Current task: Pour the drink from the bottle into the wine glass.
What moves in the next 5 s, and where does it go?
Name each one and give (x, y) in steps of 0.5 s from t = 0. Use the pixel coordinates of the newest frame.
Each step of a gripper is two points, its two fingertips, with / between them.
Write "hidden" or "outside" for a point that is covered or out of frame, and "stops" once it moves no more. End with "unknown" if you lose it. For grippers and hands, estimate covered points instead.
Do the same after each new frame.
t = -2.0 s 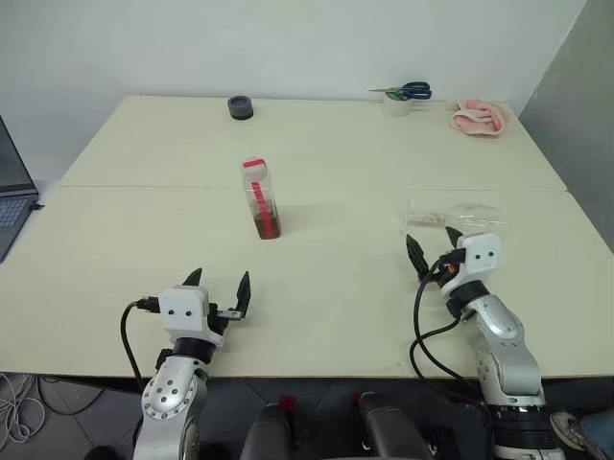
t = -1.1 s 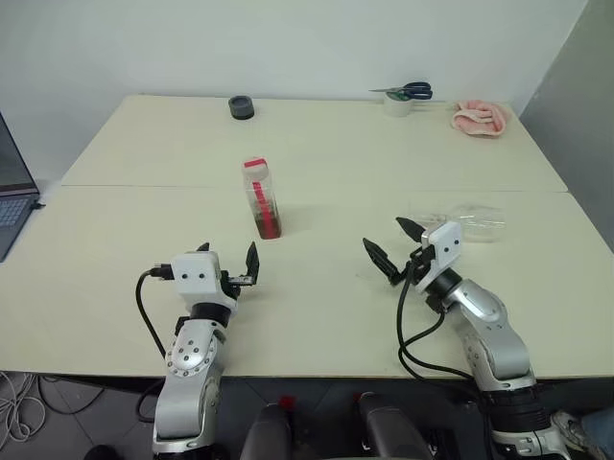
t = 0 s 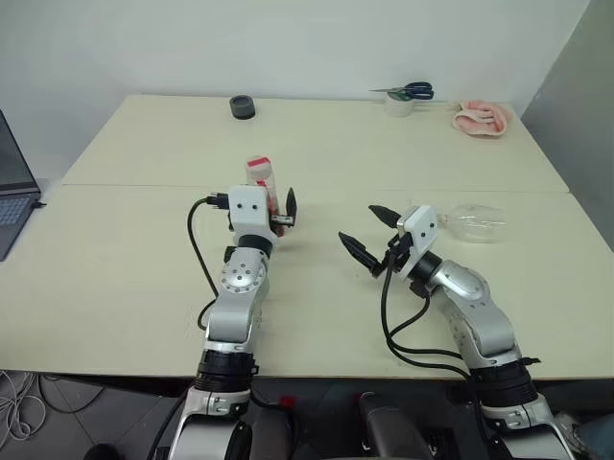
clear drink bottle with red tape: (262, 200) (262, 200) (262, 200) (268, 203) (279, 214) (309, 227) (315, 229) (328, 234) stops
white bottle cap with red tape: (257, 167) (257, 167) (257, 167) (263, 169) (276, 180) (308, 194) (314, 195) (326, 200) stops
left gripper: (247, 188)/(291, 187) (244, 182)/(288, 180) (245, 172)/(288, 170) (254, 176)/(281, 177) (269, 188)/(295, 195) (300, 206)/(326, 218) (308, 205)/(334, 218) (322, 205)/(347, 226) stops
right gripper: (339, 232)/(368, 206) (340, 235)/(370, 209) (342, 241)/(371, 214) (328, 225)/(357, 197) (297, 195)/(324, 165) (286, 201)/(312, 176) (293, 200)/(306, 182) (306, 214)/(312, 188) (307, 202)/(328, 171) (305, 204)/(332, 178) (311, 206)/(328, 187)

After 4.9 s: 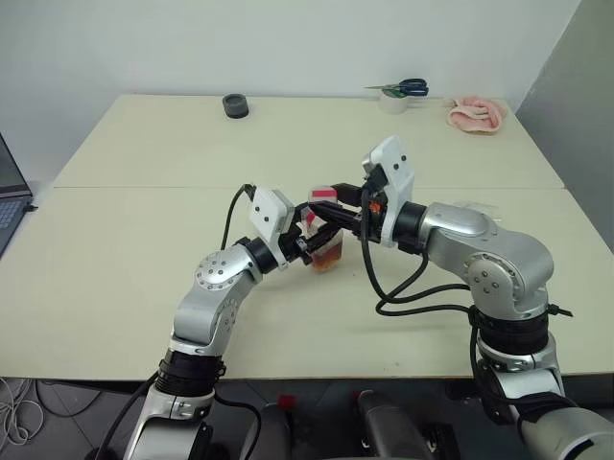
white bottle cap with red tape: (323, 197) (330, 198) (329, 198) (327, 197) (330, 199) (329, 196) (324, 195) (333, 209) (325, 198) stops
left gripper: (318, 202)/(342, 223) (326, 201)/(353, 222) (327, 201)/(353, 223) (325, 201)/(351, 222) (327, 203)/(352, 223) (326, 202)/(350, 222) (320, 201)/(345, 220) (329, 212)/(355, 231) (321, 203)/(346, 222) stops
right gripper: (308, 204)/(328, 187) (322, 211)/(326, 186) (317, 227)/(312, 187) (310, 211)/(325, 169) (311, 207)/(340, 175) (311, 201)/(326, 183) (307, 201)/(319, 183) (321, 220)/(321, 196) (319, 230)/(323, 187) (314, 220)/(323, 180) (308, 210)/(322, 173)

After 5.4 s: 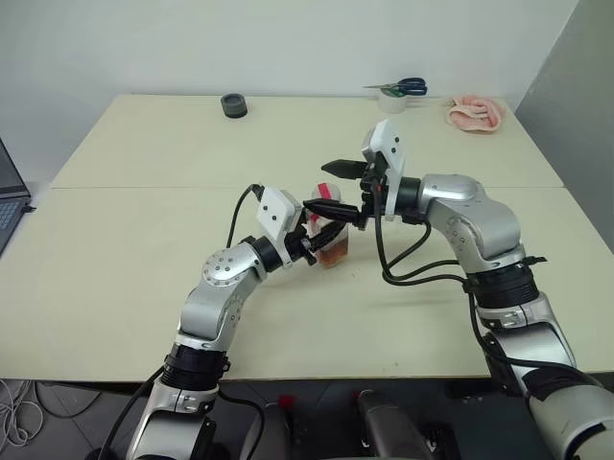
white bottle cap with red tape: (326, 195) (325, 196) (323, 197) (324, 197) (325, 196) (326, 196) (326, 195) (327, 194) (336, 184) (356, 175) (416, 179)
left gripper: (321, 201)/(346, 221) (320, 201)/(345, 219) (319, 200)/(344, 218) (320, 201)/(345, 220) (320, 201)/(345, 220) (320, 201)/(345, 220) (320, 201)/(345, 220) (322, 200)/(347, 219) (329, 194)/(354, 211) (332, 197)/(358, 213) (329, 204)/(355, 221)
right gripper: (303, 202)/(321, 168) (324, 208)/(341, 174) (342, 221)/(355, 186) (316, 217)/(331, 181) (302, 210)/(318, 174) (308, 207)/(325, 172) (308, 208)/(323, 177) (309, 205)/(322, 181) (320, 191)/(333, 171) (339, 183)/(353, 163) (397, 183)/(416, 170)

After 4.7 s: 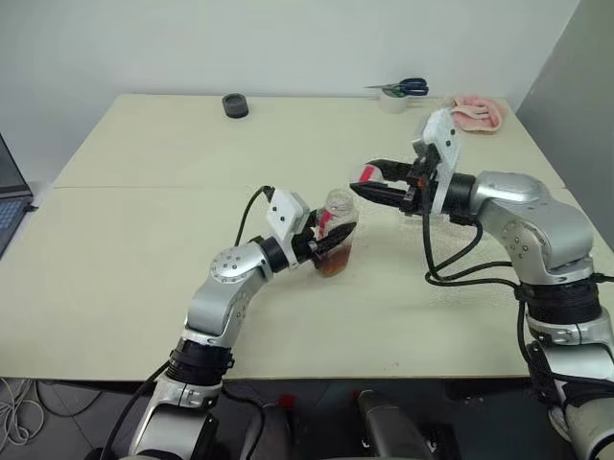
clear drink bottle with red tape: (336, 233) (334, 230) (342, 218) (328, 217) (325, 215) (307, 211) (255, 191) (218, 191) (205, 194) (214, 192) (199, 197)
white bottle cap with red tape: (367, 176) (449, 181) (480, 263) (483, 255) (476, 261) (475, 260) (475, 260) hidden hidden hidden hidden
clear wine glass: (451, 220) (464, 224) (455, 220) (455, 220) (455, 220) (455, 220) (456, 221) (461, 222) (461, 222) (466, 223) (451, 219)
left gripper: (330, 206)/(356, 222) (329, 203)/(355, 219) (336, 195)/(363, 211) (322, 192)/(348, 207) (318, 191)/(344, 205) (300, 186)/(326, 200) (243, 168)/(270, 174) (202, 169)/(231, 171) (181, 193)/(223, 197) (203, 251)/(241, 264) (309, 218)/(334, 254)
right gripper: (349, 185)/(365, 164) (429, 182)/(451, 173) (465, 254)/(491, 252) (466, 248)/(495, 245) (466, 253)/(499, 248) (455, 237)/(493, 227) (364, 227)/(389, 192) (300, 224)/(322, 186) (290, 223)/(312, 184) (366, 225)/(391, 210) (416, 205)/(419, 214)

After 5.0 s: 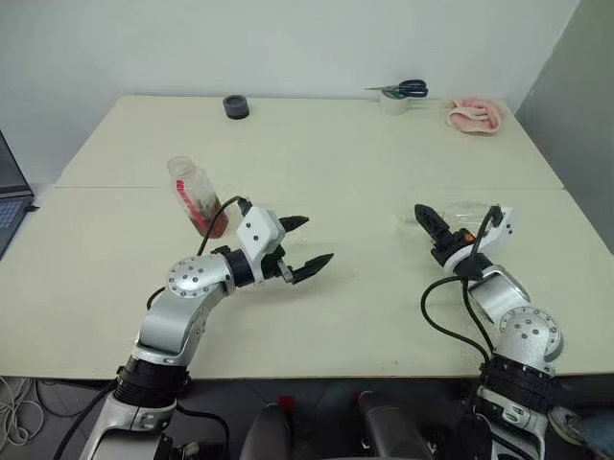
clear wine glass: (451, 219) (451, 219) (451, 217) (426, 195) (325, 162) (324, 196) (328, 201) (330, 201) (327, 201) (337, 200) (337, 200)
left gripper: (309, 218)/(334, 254) (307, 226)/(332, 260) (304, 223)/(330, 256) (291, 224)/(318, 256) (261, 230)/(292, 259) (253, 231)/(286, 260) (247, 228)/(280, 255) (220, 235)/(256, 253) (165, 238)/(211, 245) (156, 185)/(206, 193) (170, 180)/(215, 190)
right gripper: (416, 205)/(419, 214) (423, 206)/(427, 236) (428, 190)/(430, 214) (406, 189)/(422, 187) (314, 178)/(331, 180) (315, 212)/(330, 210) (313, 226)/(334, 217) (324, 242)/(348, 218) (397, 180)/(421, 142) (347, 159)/(352, 105) (342, 170)/(348, 119)

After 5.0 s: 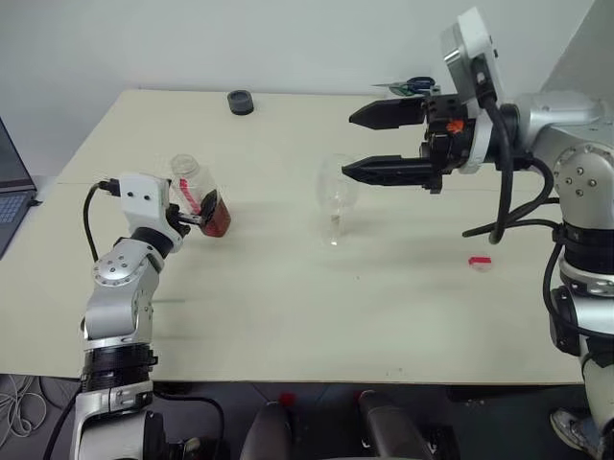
clear drink bottle with red tape: (201, 196) (201, 196) (210, 189) (291, 117) (309, 120) (306, 121) (303, 116) (304, 112) (302, 112) (303, 112) (292, 115)
left gripper: (170, 180)/(215, 190) (185, 167)/(227, 177) (196, 165)/(226, 170) (301, 85)/(322, 118) (342, 105)/(338, 132) (339, 110)/(332, 134) (336, 104)/(329, 129) (339, 100)/(331, 126) (338, 102)/(329, 127) (339, 103)/(330, 127) (303, 85)/(322, 117)
right gripper: (342, 170)/(348, 119) (343, 173)/(352, 126) (372, 171)/(392, 132) (403, 221)/(434, 183) (404, 230)/(441, 190) (405, 223)/(442, 183) (402, 221)/(438, 182) (403, 219)/(440, 180) (400, 219)/(437, 181) (397, 214)/(435, 174) (388, 191)/(427, 146)

